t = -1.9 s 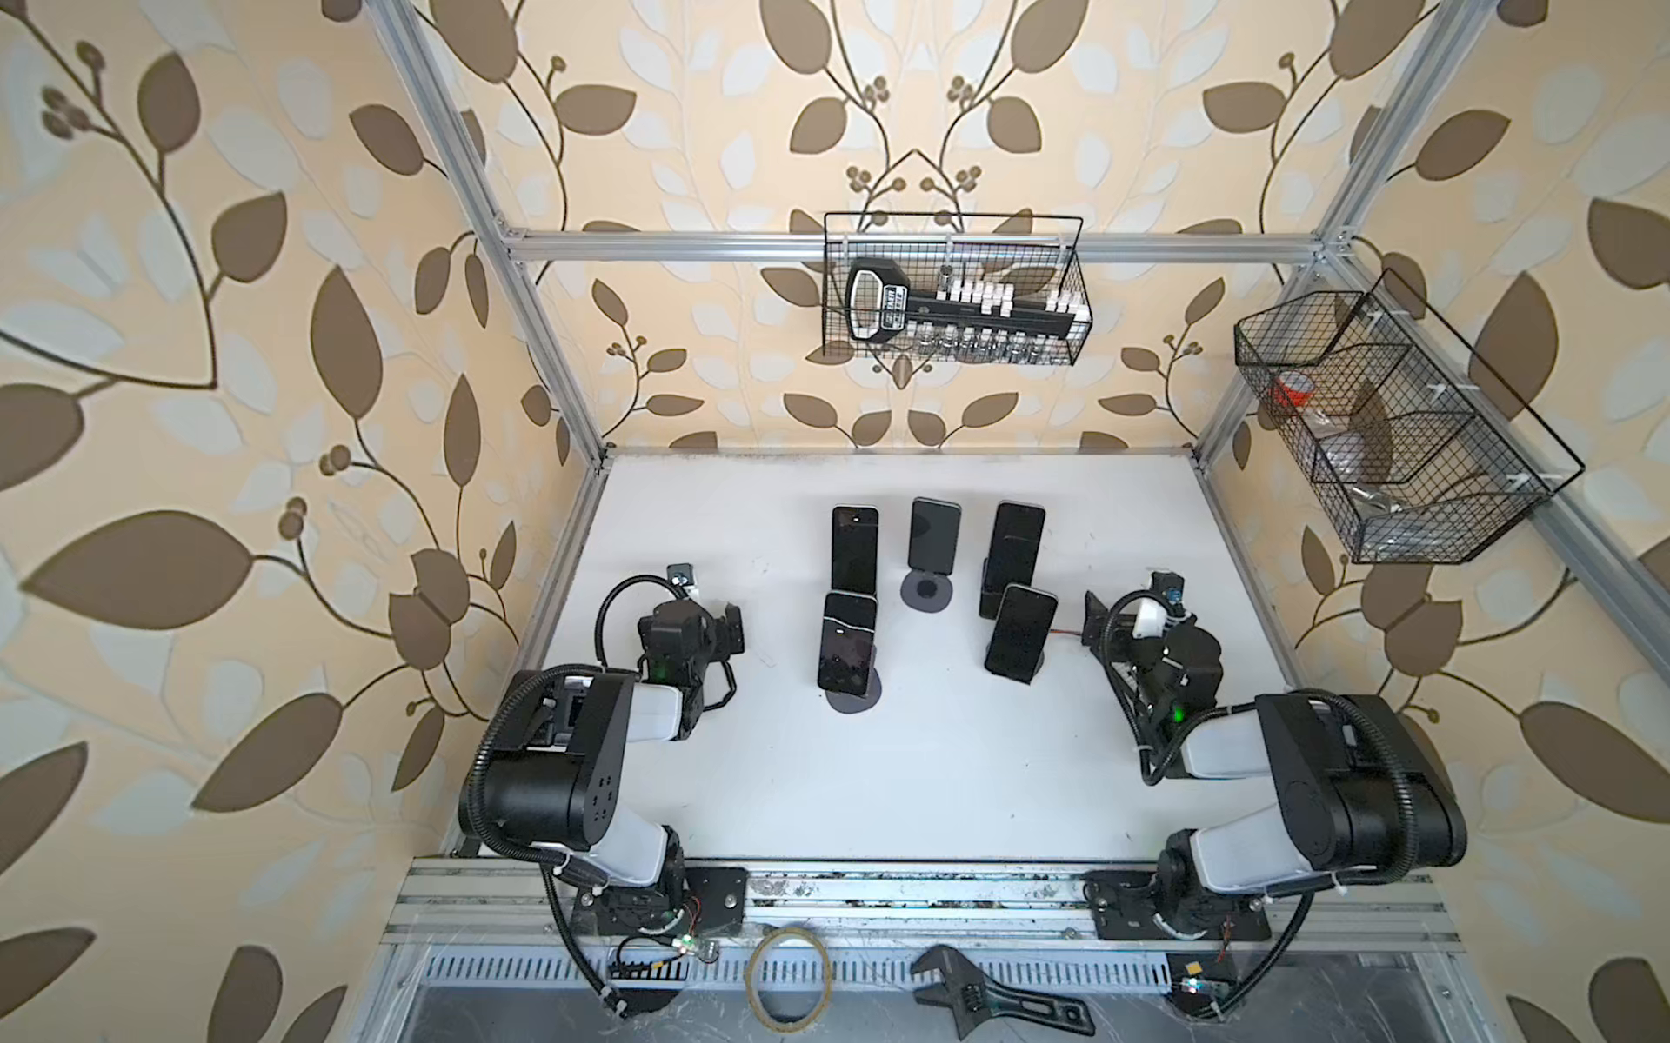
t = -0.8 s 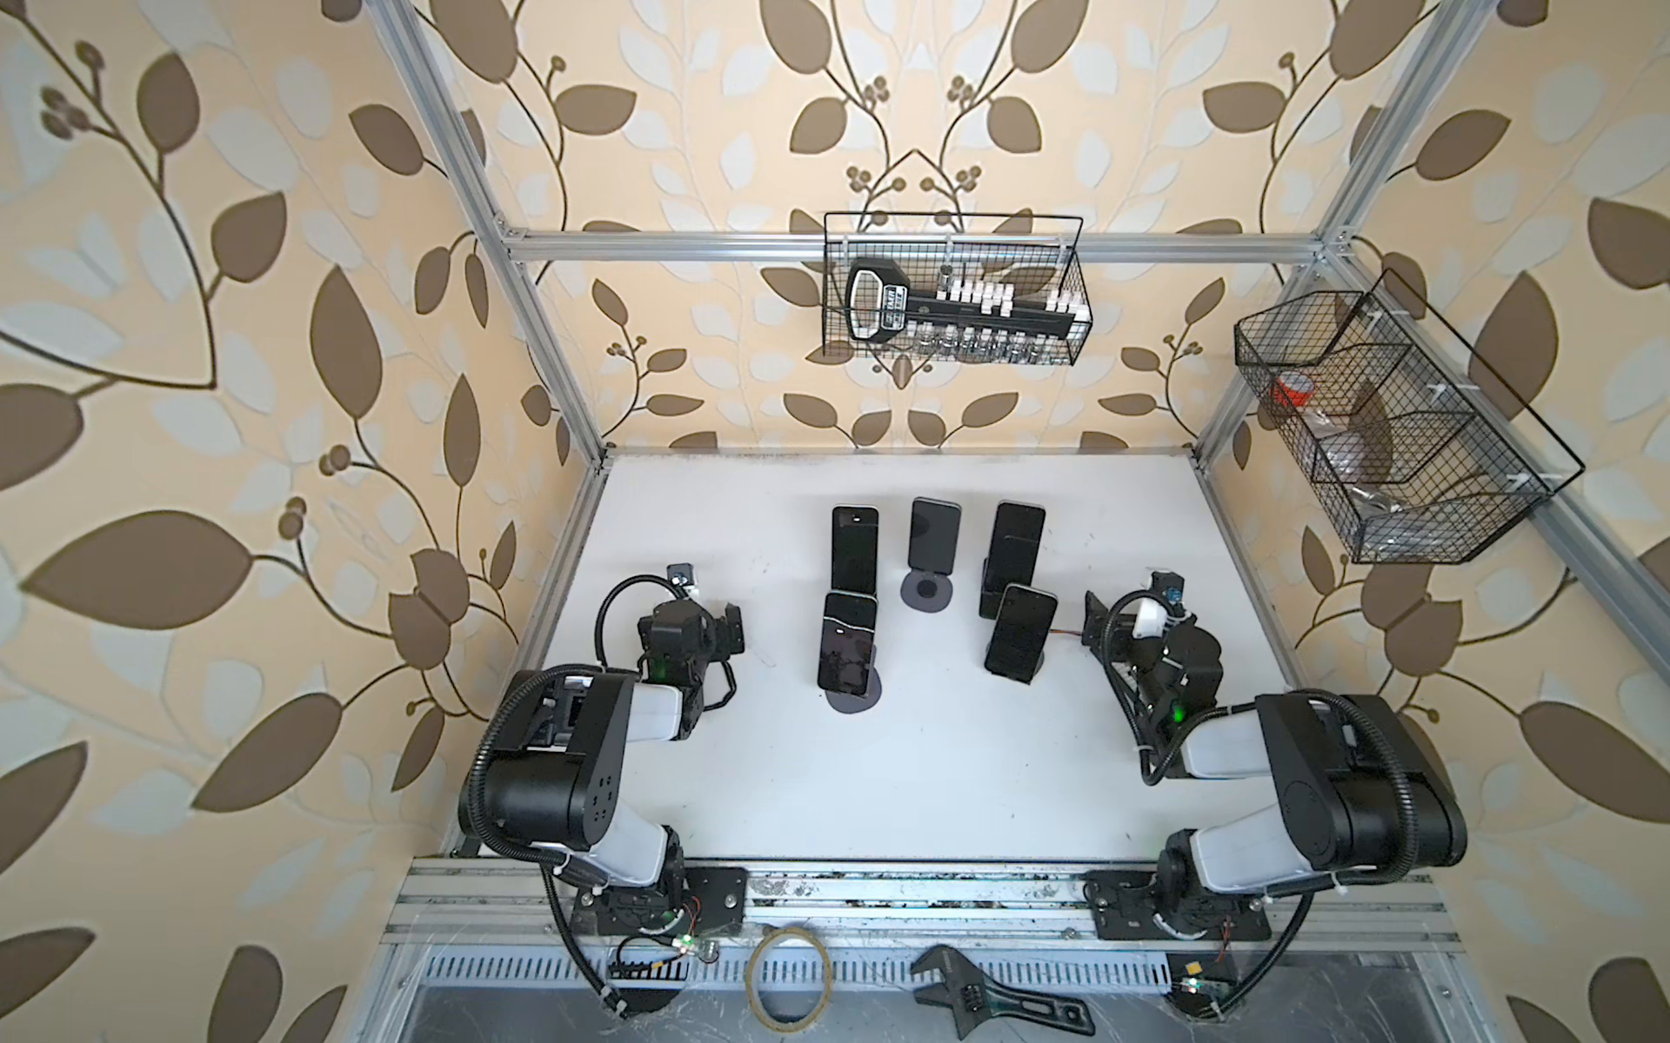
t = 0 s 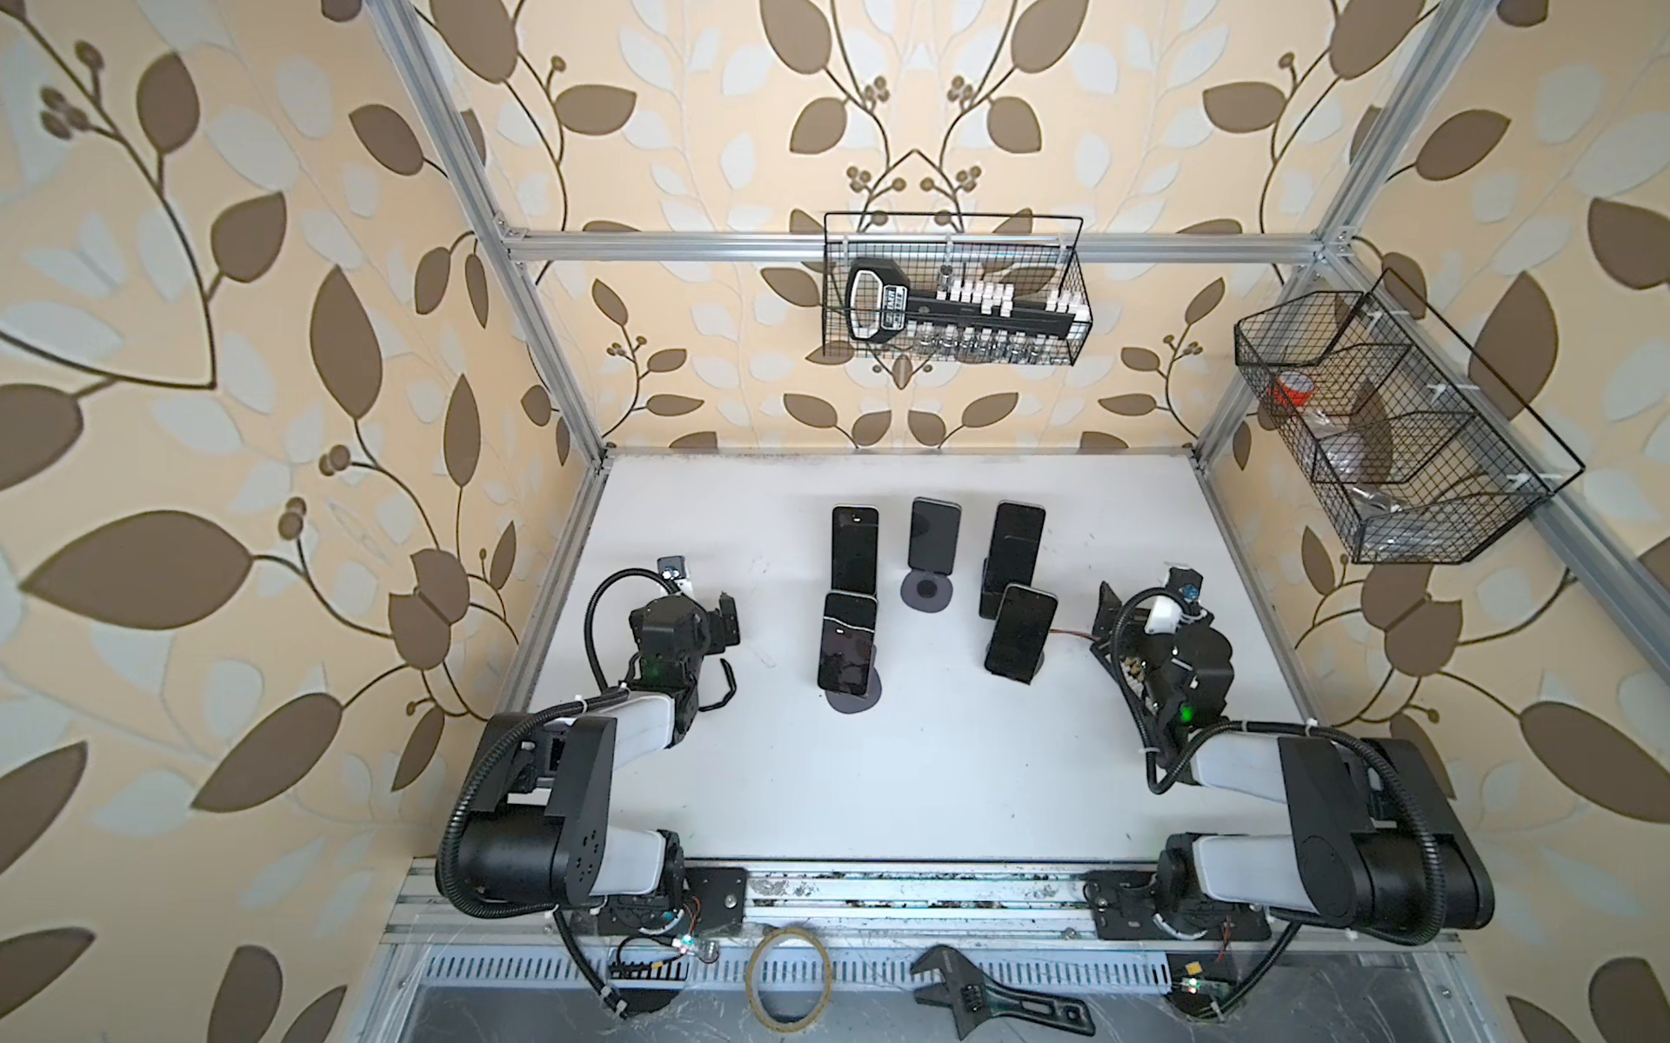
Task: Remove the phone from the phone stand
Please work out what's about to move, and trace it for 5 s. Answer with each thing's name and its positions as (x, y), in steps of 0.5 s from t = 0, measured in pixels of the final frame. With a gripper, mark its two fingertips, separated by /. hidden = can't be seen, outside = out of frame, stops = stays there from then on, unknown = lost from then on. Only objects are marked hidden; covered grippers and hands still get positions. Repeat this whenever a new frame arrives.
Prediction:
robot's left gripper: (660, 606)/(724, 598) (655, 607)/(720, 598) (651, 594)/(717, 584) (654, 573)/(722, 562) (661, 537)/(734, 533) (710, 532)/(780, 546) (738, 540)/(804, 565) (772, 550)/(831, 589) (808, 562)/(858, 614) (840, 586)/(879, 653) (846, 592)/(881, 660)
robot's right gripper: (1103, 586)/(1169, 593) (1108, 584)/(1175, 593) (1111, 578)/(1179, 586) (1116, 555)/(1181, 571) (1120, 554)/(1184, 573) (1112, 550)/(1172, 570) (1106, 548)/(1161, 569) (1089, 551)/(1141, 572) (1057, 567)/(1107, 586) (1012, 589)/(1070, 601) (994, 603)/(1052, 614)

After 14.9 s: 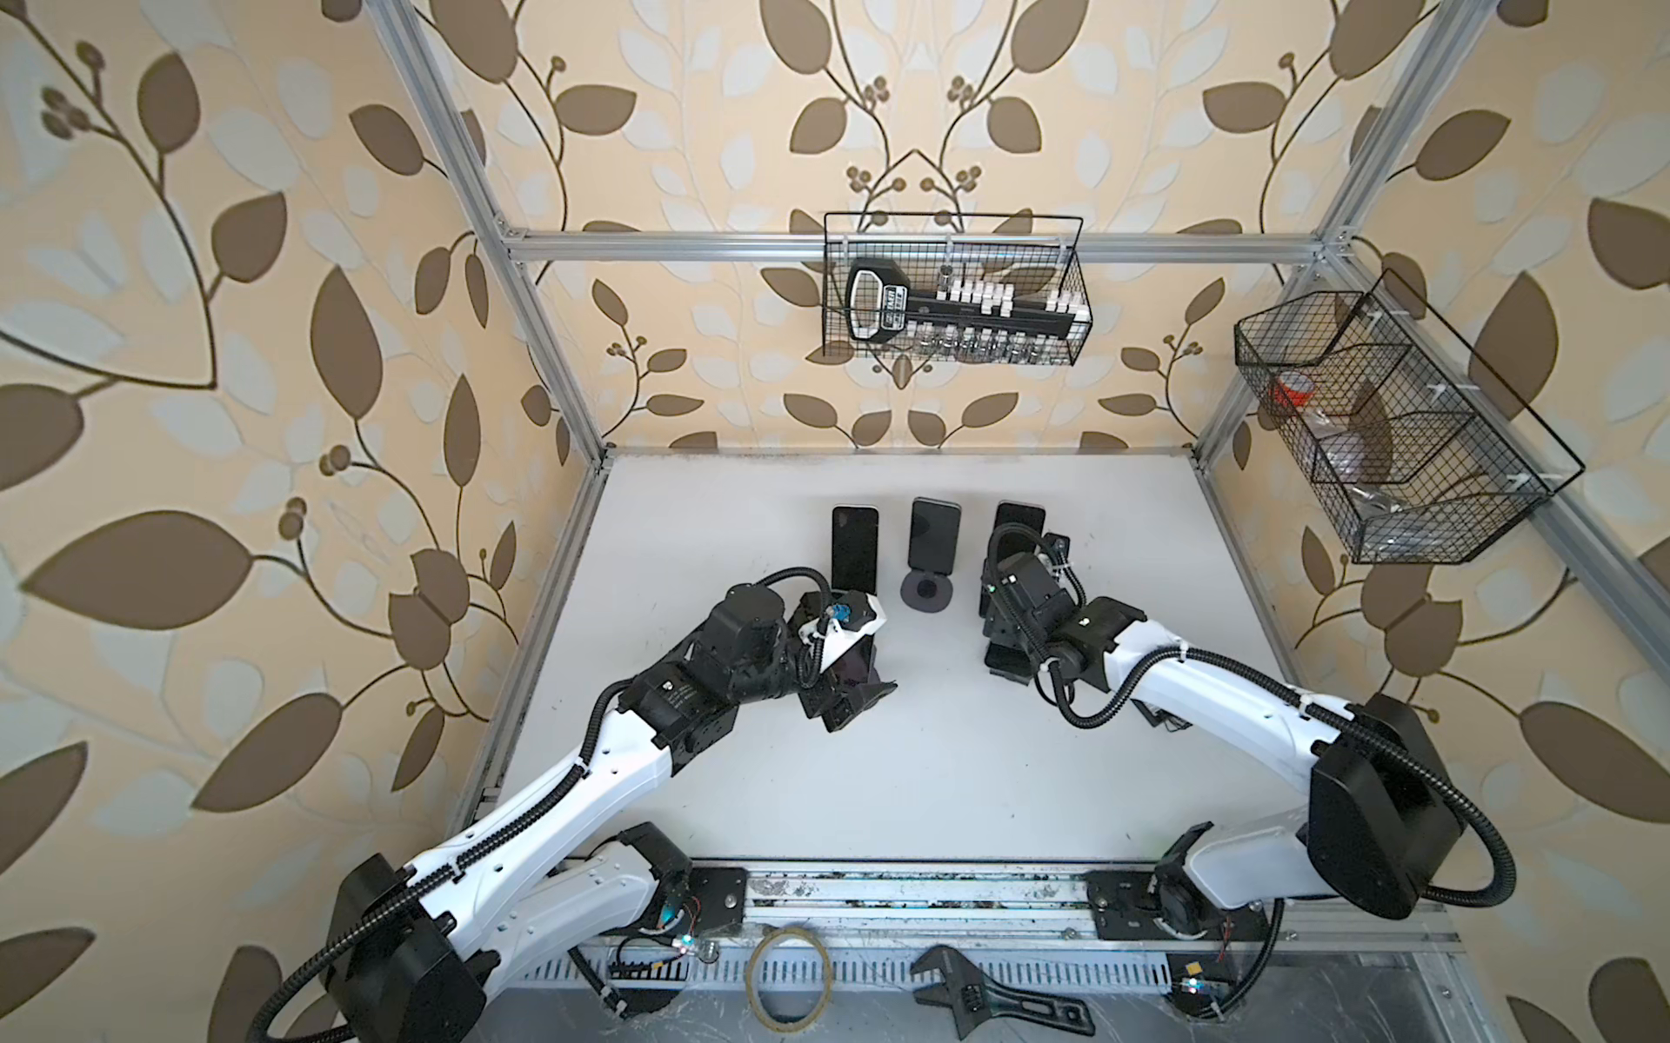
black smartphone: (1020, 631) (1019, 631) (1018, 631) (1017, 631) (1014, 633) (1011, 635) (1007, 642) (1003, 653) (1000, 666) (996, 681) (992, 700)
robot's right gripper: (999, 608)/(1047, 620) (997, 607)/(1046, 618) (996, 607)/(1045, 617) (994, 608)/(1043, 617) (990, 607)/(1040, 616) (989, 613)/(1038, 621) (985, 622)/(1033, 629) (978, 629)/(1025, 636) (976, 641)/(1022, 647) (971, 659)/(1019, 663) (965, 677)/(1013, 679)

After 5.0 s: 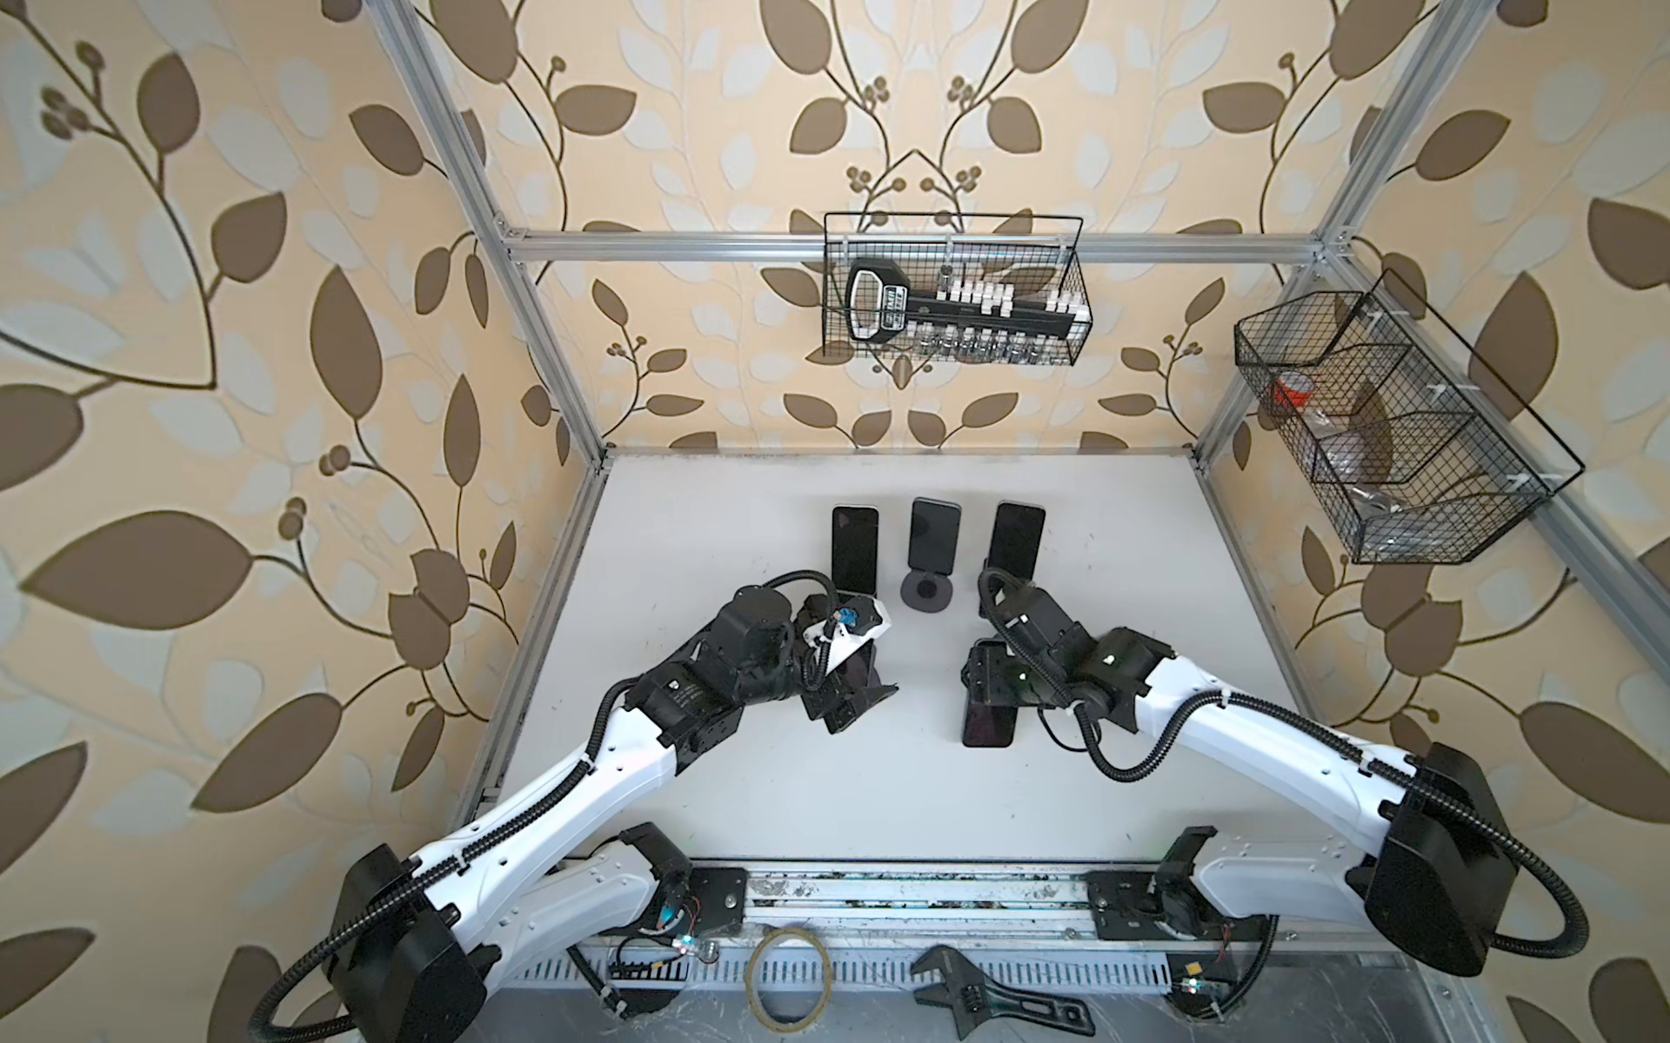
black smartphone: (992, 699) (992, 711) (995, 725) (1000, 743) (1002, 762) (1005, 774) (1012, 783) (1020, 792) (1031, 794) (1041, 791) (1046, 790)
robot's right gripper: (966, 677)/(1013, 678) (964, 687)/(1011, 689) (969, 702)/(1017, 701) (970, 720)/(1018, 719) (971, 739)/(1020, 739) (975, 748)/(1025, 747) (983, 761)/(1034, 759) (988, 767)/(1038, 765) (1000, 769)/(1050, 769) (1011, 763)/(1061, 764) (1016, 762)/(1067, 763)

